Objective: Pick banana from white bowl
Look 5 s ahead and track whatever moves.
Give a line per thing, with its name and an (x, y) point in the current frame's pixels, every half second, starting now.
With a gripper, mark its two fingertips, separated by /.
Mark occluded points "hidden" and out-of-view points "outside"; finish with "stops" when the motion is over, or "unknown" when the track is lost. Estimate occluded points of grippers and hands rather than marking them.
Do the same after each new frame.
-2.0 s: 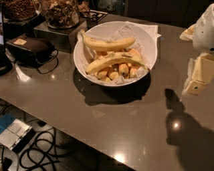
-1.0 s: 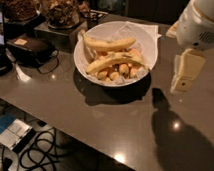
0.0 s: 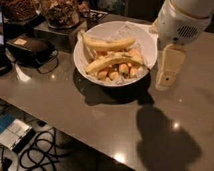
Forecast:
robot gripper: (160, 89)/(150, 31) (144, 83)/(138, 32) (137, 79)/(134, 32) (133, 76)/(132, 33) (127, 71)/(130, 35) (124, 68)/(127, 37) (120, 65)/(124, 38) (117, 66)/(122, 41) (118, 65)/(123, 39) (119, 64)/(124, 38) (117, 65)/(122, 39)

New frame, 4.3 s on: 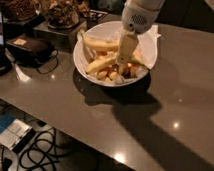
robot gripper: (120, 64)/(124, 38) (118, 65)/(123, 39) (116, 66)/(121, 40) (115, 67)/(119, 42) (113, 70)/(118, 44) (113, 71)/(117, 46) (112, 72)/(117, 47) (112, 73)/(117, 48) (112, 73)/(117, 48) (113, 73)/(117, 47) (114, 70)/(117, 50)

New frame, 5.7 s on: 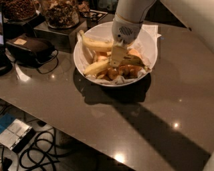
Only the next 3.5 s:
yellow banana with brown spots: (115, 62) (113, 62) (110, 63) (106, 59) (101, 58) (93, 60) (90, 59) (82, 60)
robot gripper: (114, 67)/(116, 56) (113, 66)/(116, 56) (111, 66)/(114, 56) (107, 61)/(110, 52) (103, 59)/(105, 50) (96, 61)/(98, 51) (92, 60)/(94, 50) (84, 62)/(86, 52)

